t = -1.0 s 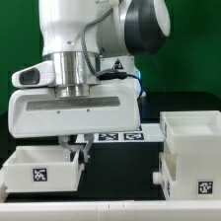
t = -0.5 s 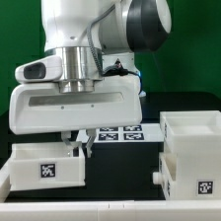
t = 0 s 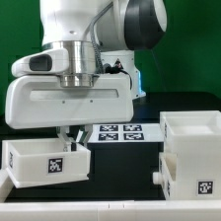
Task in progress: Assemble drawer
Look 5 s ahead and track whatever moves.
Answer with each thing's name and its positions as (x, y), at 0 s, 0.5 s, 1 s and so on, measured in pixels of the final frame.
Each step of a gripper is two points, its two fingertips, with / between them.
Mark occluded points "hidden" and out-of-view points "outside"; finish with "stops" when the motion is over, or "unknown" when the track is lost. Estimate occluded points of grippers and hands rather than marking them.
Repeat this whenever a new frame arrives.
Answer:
white drawer with knob: (47, 162) (69, 151) (65, 144) (76, 151) (85, 156) (90, 153) (101, 152) (123, 153) (137, 154) (140, 154) (146, 155)
gripper: (73, 154)/(75, 154) (83, 138)/(85, 137) (77, 134)/(78, 134) (95, 140)/(97, 139) (91, 138)/(92, 137) (90, 137)/(90, 136) (88, 138)/(88, 138) (111, 139)/(111, 138) (126, 140)/(126, 139) (128, 141)/(128, 140) (136, 140)/(136, 140)

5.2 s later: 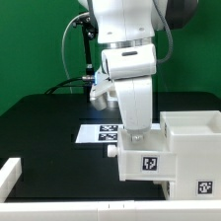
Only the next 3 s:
white drawer with knob: (149, 155) (155, 155) (156, 155) (156, 157) (156, 157) (165, 157) (185, 157)
gripper: (136, 141)/(136, 140) (147, 140)/(146, 139) (148, 141)/(148, 140) (136, 128)/(137, 118) (98, 139)/(105, 123) (116, 154)/(122, 136) (142, 154)/(147, 136)

